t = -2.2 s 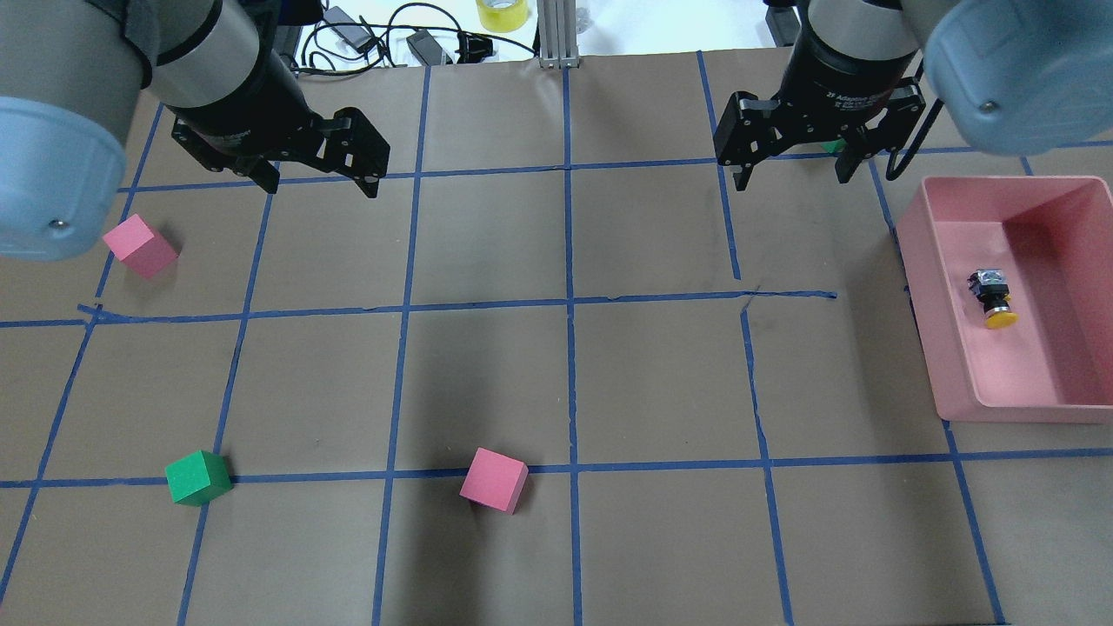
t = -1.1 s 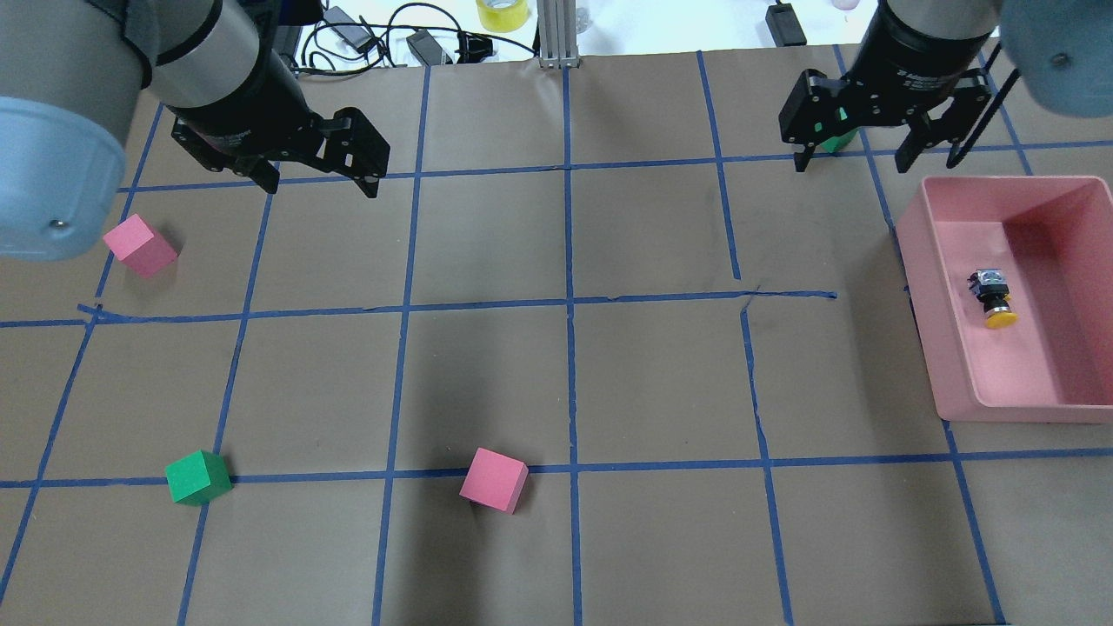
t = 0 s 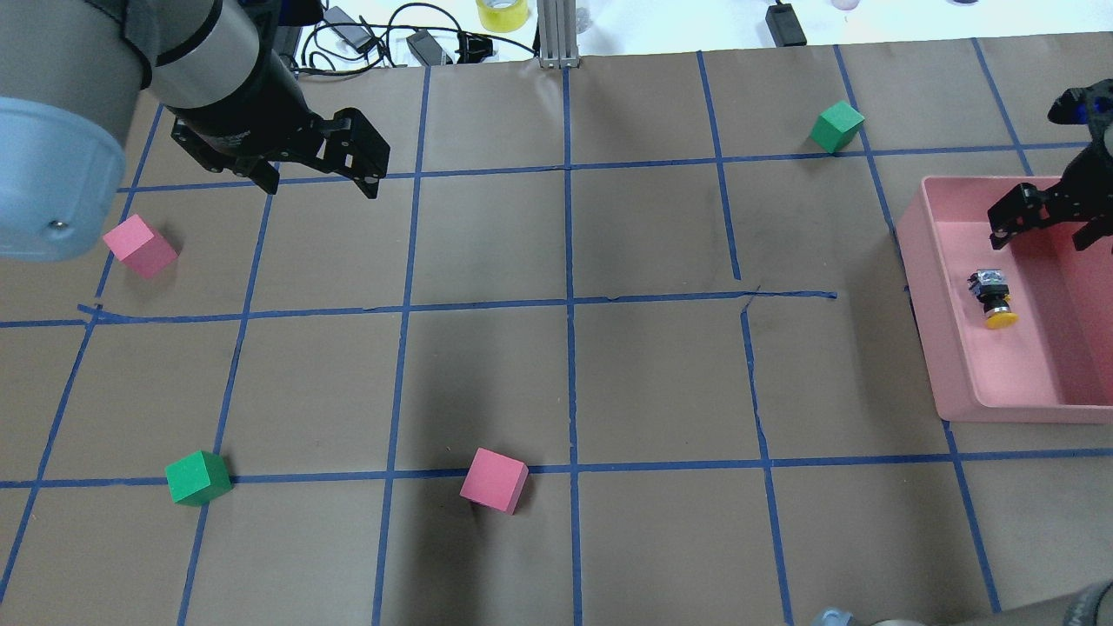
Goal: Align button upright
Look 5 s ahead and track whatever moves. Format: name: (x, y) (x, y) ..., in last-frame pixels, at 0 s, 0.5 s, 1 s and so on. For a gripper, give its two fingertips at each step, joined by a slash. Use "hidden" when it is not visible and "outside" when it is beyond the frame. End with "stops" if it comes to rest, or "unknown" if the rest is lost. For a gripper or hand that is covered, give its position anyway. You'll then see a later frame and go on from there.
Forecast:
yellow-capped black push button: (993, 297) (993, 297) (993, 297) (993, 297) (993, 297) (993, 297) (988, 300) (989, 297) (1005, 278) (996, 230) (910, 183)
robot's right gripper: (996, 241)/(1073, 242) (980, 264)/(1050, 266) (973, 271)/(1041, 274) (968, 272)/(1035, 274) (960, 273)/(1026, 275) (956, 276)/(1019, 279) (953, 285)/(1010, 287) (967, 290)/(995, 290) (977, 274)/(1006, 274) (988, 222)/(1019, 221) (893, 164)/(926, 162)

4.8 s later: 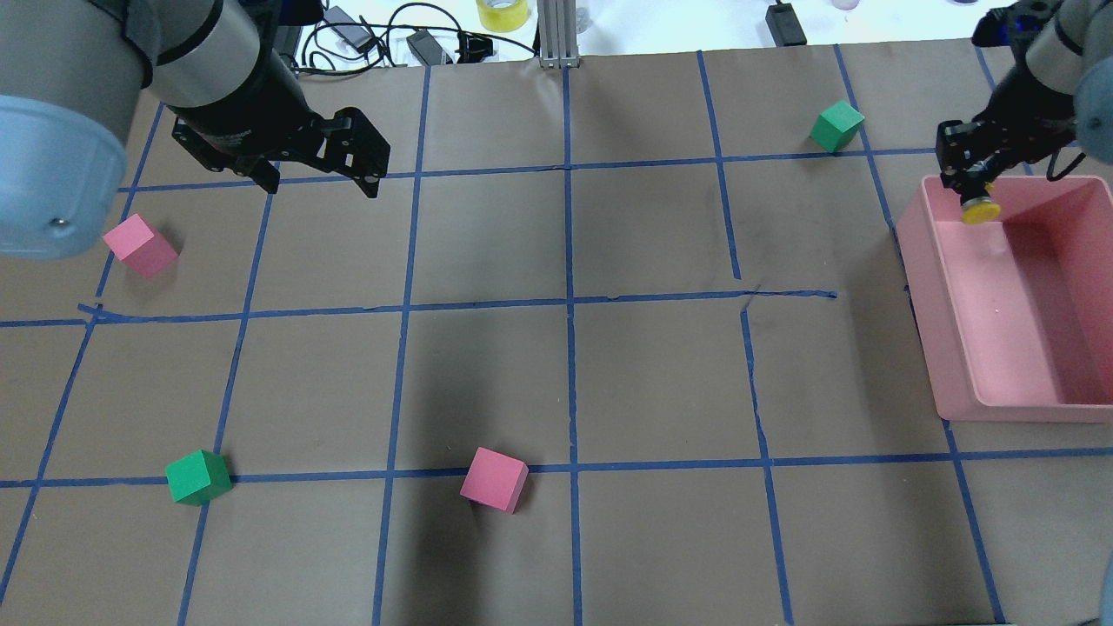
yellow-capped black push button: (974, 190) (817, 183) (657, 224) (581, 273) (558, 297) (559, 304) (560, 311) stops
robot's left gripper: (279, 186)/(370, 188) (279, 186)/(370, 189) (279, 186)/(370, 189) (279, 187)/(370, 189) (279, 187)/(370, 189) (279, 186)/(370, 189) (279, 186)/(370, 188) (279, 187)/(370, 189) (279, 187)/(370, 189) (279, 186)/(369, 189) (301, 191)/(387, 194)
robot's right gripper: (948, 183)/(981, 181) (794, 169)/(827, 168) (635, 214)/(665, 213) (556, 267)/(584, 265) (542, 286)/(568, 284) (544, 299)/(569, 297) (545, 305)/(571, 303) (530, 302)/(587, 297) (572, 263)/(637, 256) (719, 193)/(798, 186) (767, 146)/(863, 138)

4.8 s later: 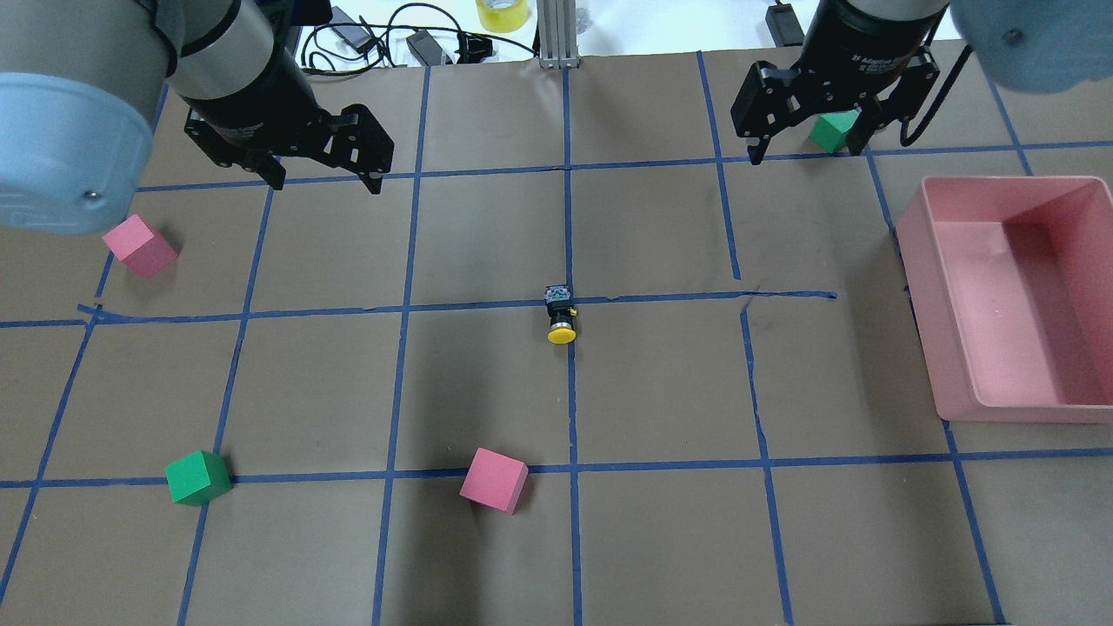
yellow-capped black push button: (560, 315) (560, 315) (560, 315) hidden hidden hidden hidden (560, 315) (560, 282) (562, 258) (569, 267)
robot's left gripper: (286, 182)/(375, 185) (339, 228)/(420, 232) (416, 248)/(489, 248) (472, 287)/(539, 282) (513, 301)/(576, 293) (531, 311)/(590, 305) (530, 318)/(588, 315) (543, 320)/(572, 319) (546, 285)/(570, 283) (546, 261)/(570, 252) (571, 270)/(586, 250)
robot's right gripper: (756, 157)/(847, 149) (770, 137)/(869, 128) (757, 148)/(854, 138) (761, 155)/(857, 145) stops

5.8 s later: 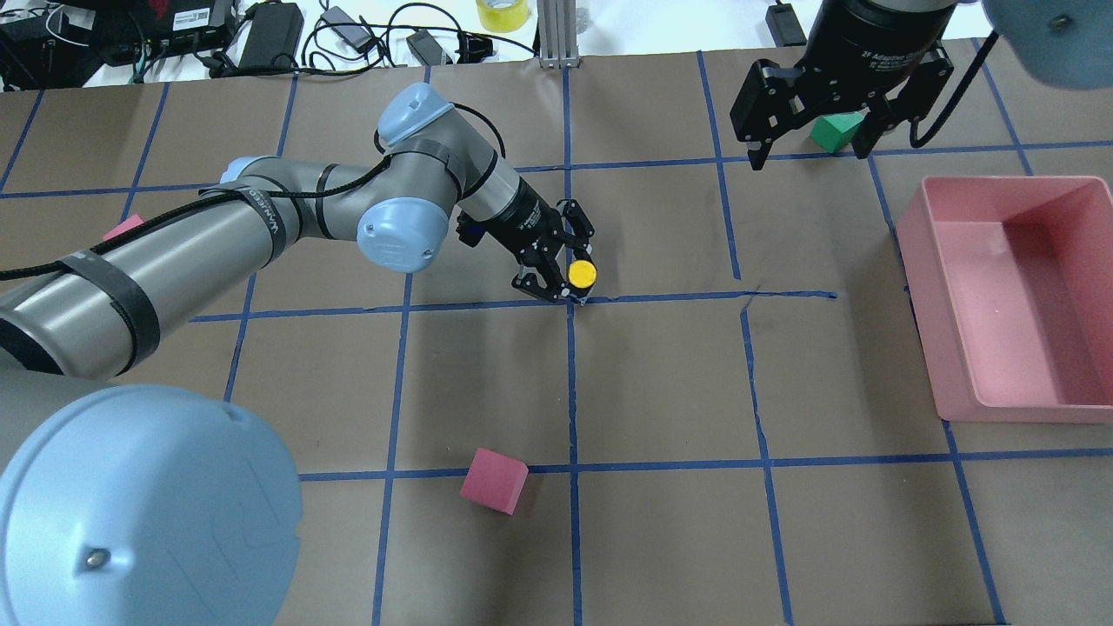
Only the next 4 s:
robot's left gripper: (580, 291)/(591, 270) (572, 300)/(589, 267) (545, 271)/(569, 229) (505, 229)/(548, 175) (436, 238)/(513, 199) (331, 224)/(422, 219) (299, 226)/(393, 222) (274, 211)/(366, 210) (244, 203)/(338, 204)

